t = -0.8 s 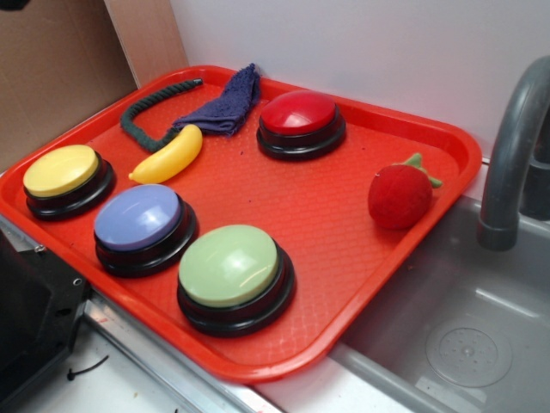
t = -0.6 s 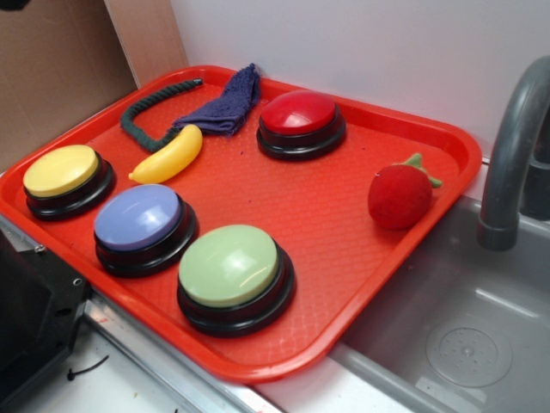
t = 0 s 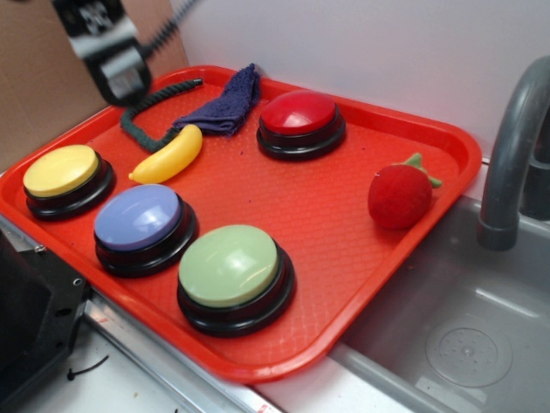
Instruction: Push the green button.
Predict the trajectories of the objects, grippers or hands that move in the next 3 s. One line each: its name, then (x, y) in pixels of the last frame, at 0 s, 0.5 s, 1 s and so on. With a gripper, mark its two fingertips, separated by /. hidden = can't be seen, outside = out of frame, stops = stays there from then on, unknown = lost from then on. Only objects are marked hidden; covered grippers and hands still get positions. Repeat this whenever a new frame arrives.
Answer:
robot's right gripper: (112, 54)/(135, 99) (200, 196)/(201, 263) (236, 242)/(235, 306) (237, 244)/(234, 308) (221, 213)/(220, 274) (210, 183)/(211, 241) (214, 165)/(217, 222)

